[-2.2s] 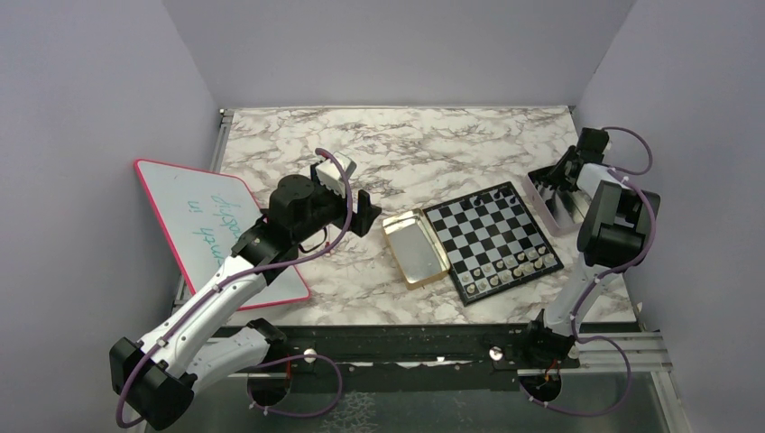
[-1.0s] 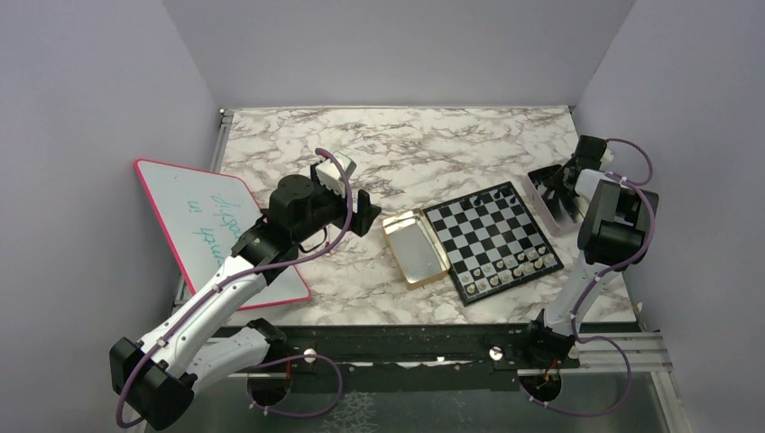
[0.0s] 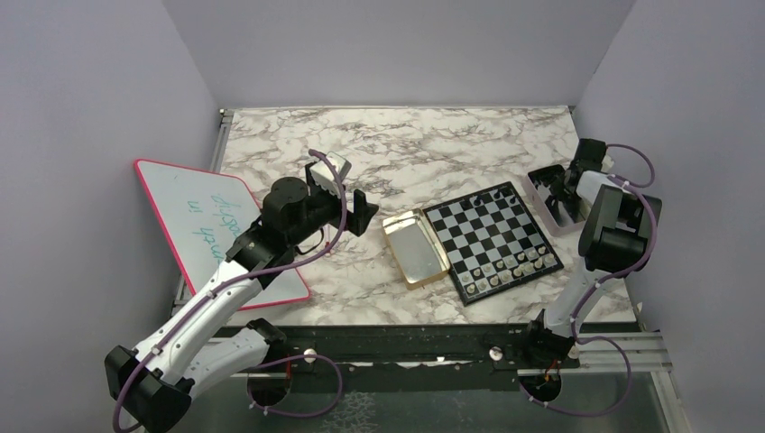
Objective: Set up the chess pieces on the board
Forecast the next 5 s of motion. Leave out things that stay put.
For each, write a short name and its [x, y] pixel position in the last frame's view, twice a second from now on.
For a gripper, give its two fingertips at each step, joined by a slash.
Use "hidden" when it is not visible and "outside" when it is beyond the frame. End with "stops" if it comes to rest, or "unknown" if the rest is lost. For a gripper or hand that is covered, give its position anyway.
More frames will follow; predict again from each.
black chess piece: [553, 197] [553, 197] [553, 197] [557, 188] [551, 172] [522, 169] [493, 171] [485, 172] stops
robot's left gripper: [348, 187]/[378, 206] [344, 187]/[374, 205] [344, 188]/[374, 206] [344, 188]/[374, 206] [345, 188]/[373, 202] [367, 176]/[389, 183] [417, 177]/[435, 183] [460, 166]/[473, 171] [479, 171]/[484, 173] [485, 172]/[487, 172] [486, 171]/[489, 173]
robot's right gripper: [555, 194]/[559, 197] [556, 194]/[560, 197] [557, 194]/[560, 197] [561, 190]/[564, 192] [560, 167]/[563, 170] [514, 169]/[516, 172] [490, 169]/[491, 172] stops

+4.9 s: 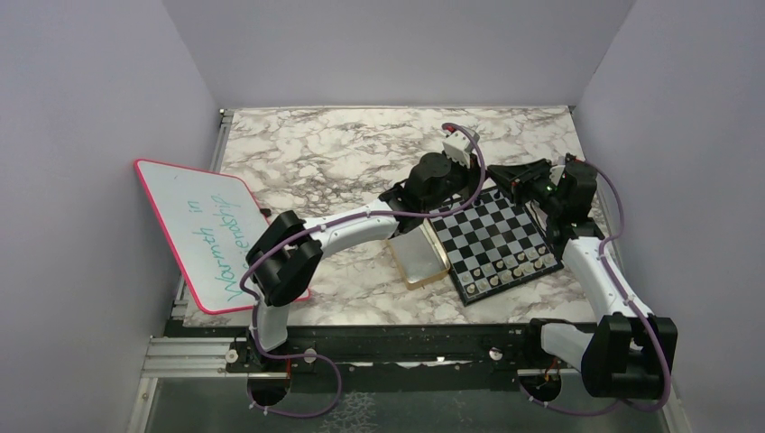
black chess piece: [485, 172] [485, 172] [485, 172] [485, 173] [485, 173] hidden hidden hidden [438, 223] stops
robot's left gripper: [486, 171]/[489, 172] [486, 171]/[489, 173] [485, 172]/[492, 175] [489, 175]/[490, 175] [485, 180]/[485, 180] [455, 206]/[455, 206] [451, 224]/[451, 224] [447, 230]/[447, 230] [440, 229]/[442, 231] stops
robot's right gripper: [489, 168]/[489, 172] [489, 169]/[490, 172] [490, 169]/[490, 172] [490, 168]/[490, 172] [490, 173]/[491, 182] [490, 191]/[494, 196] [490, 207]/[494, 210] [493, 207]/[498, 210] stops

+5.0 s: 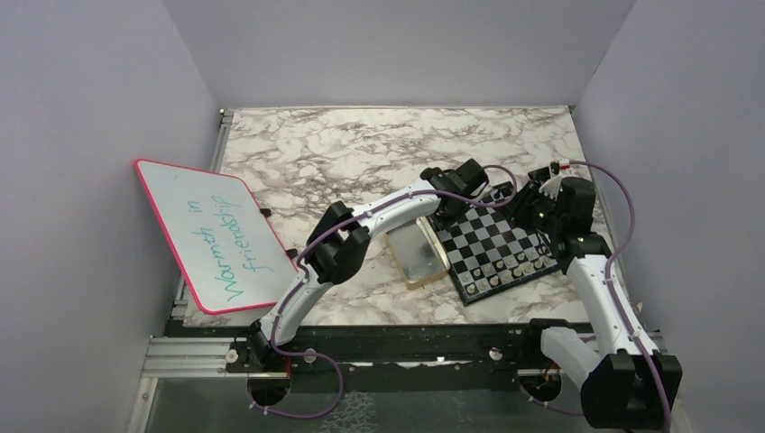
robot's left gripper: [439, 225]/[440, 226] [438, 219]/[444, 226] [429, 192]/[445, 202] [386, 152]/[418, 165] [376, 184]/[404, 201] [375, 195]/[401, 215] [373, 193]/[399, 212] [370, 192]/[397, 211] stops
robot's right gripper: [496, 205]/[501, 208] [496, 206]/[502, 209] [505, 200]/[510, 203] [518, 186]/[525, 191] [546, 179]/[554, 183] [553, 185]/[563, 191] [545, 195]/[556, 203] [550, 196]/[553, 199] [556, 194]/[558, 196] [561, 192]/[563, 193] [565, 188]/[567, 189]

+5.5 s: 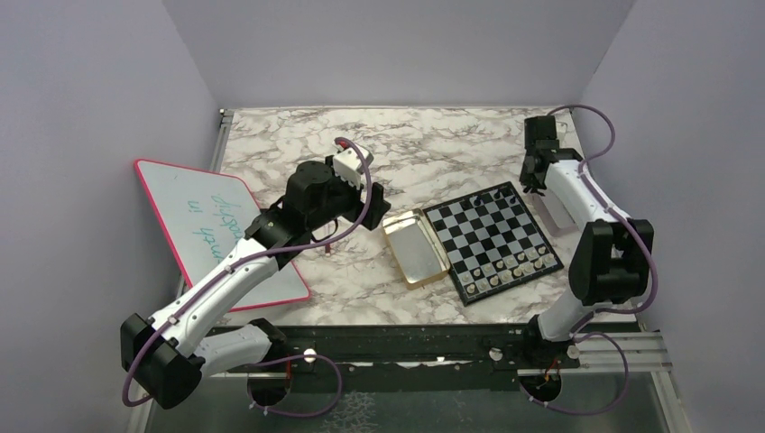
black chess piece: [533, 193] [504, 213] [490, 228] [486, 236] [496, 246] [503, 251] stops
robot's left gripper: [362, 185]/[390, 204] [347, 178]/[379, 195] [343, 176]/[375, 193] stops
robot's right gripper: [534, 184]/[537, 184] [508, 204]/[510, 204] [492, 228]/[494, 227] [491, 231]/[494, 230] [486, 233]/[490, 231] [480, 221]/[486, 220] [499, 231]/[509, 232] [511, 230]/[521, 237] [504, 239]/[514, 246] stops

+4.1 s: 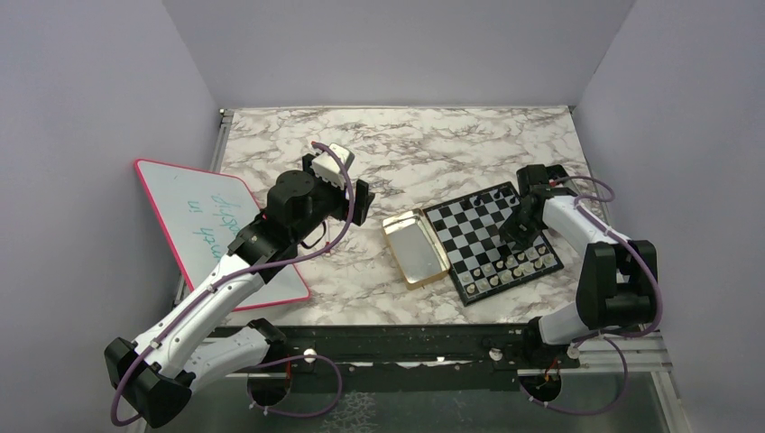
black chess piece: [503, 251] [503, 251] [503, 251] [503, 251] [503, 251] [503, 251] [503, 251] [503, 251] [502, 249] [487, 217] [469, 193]
robot's left gripper: [341, 176]/[374, 193] [341, 176]/[374, 193] [341, 176]/[374, 193] [341, 176]/[374, 193] [341, 176]/[374, 193] [341, 176]/[374, 193] [341, 176]/[374, 193] [340, 176]/[373, 193] [339, 175]/[373, 192] [358, 178]/[387, 191] [404, 184]/[426, 191]
robot's right gripper: [504, 239]/[514, 247] [505, 241]/[514, 248] [504, 243]/[513, 250] [503, 238]/[511, 246] [502, 240]/[510, 248] [501, 244]/[509, 251] [500, 248]/[509, 255] [500, 251]/[507, 256] [501, 247]/[503, 249] [489, 221]/[491, 223] [464, 183]/[465, 185]

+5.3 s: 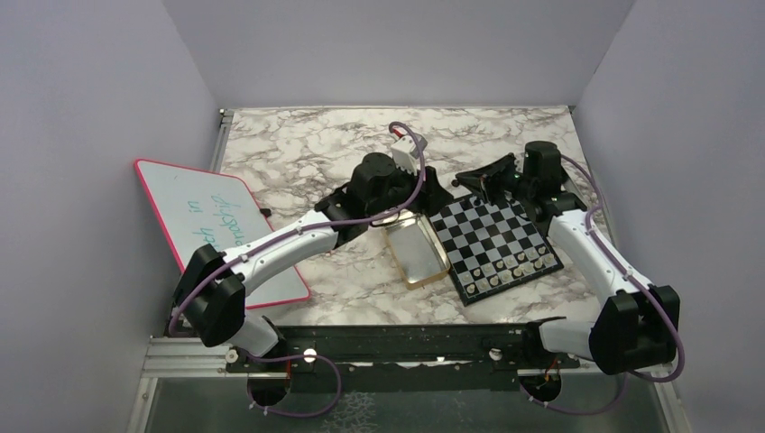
black chess piece: [458, 182] [457, 175] [457, 175] [449, 180] [439, 192] [441, 203] [442, 206] [443, 206] [442, 203] [448, 191] [487, 175]
robot's left gripper: [431, 186]/[451, 194] [448, 171]/[463, 177] [453, 174]/[463, 178] [454, 184]/[458, 186] [431, 190]/[434, 193] [439, 204]/[441, 208] [440, 208]/[442, 212] [441, 208]/[443, 211] [437, 199]/[444, 213] [413, 186]/[432, 215] [383, 182]/[408, 202]
robot's right gripper: [459, 176]/[459, 178] [459, 173]/[459, 175] [459, 172]/[459, 174] [456, 180]/[458, 185] [451, 195]/[456, 198] [447, 198]/[449, 200] [447, 199]/[448, 201] [447, 201]/[447, 202] [447, 199]/[447, 199] [455, 187]/[455, 187] [493, 169]/[493, 169]

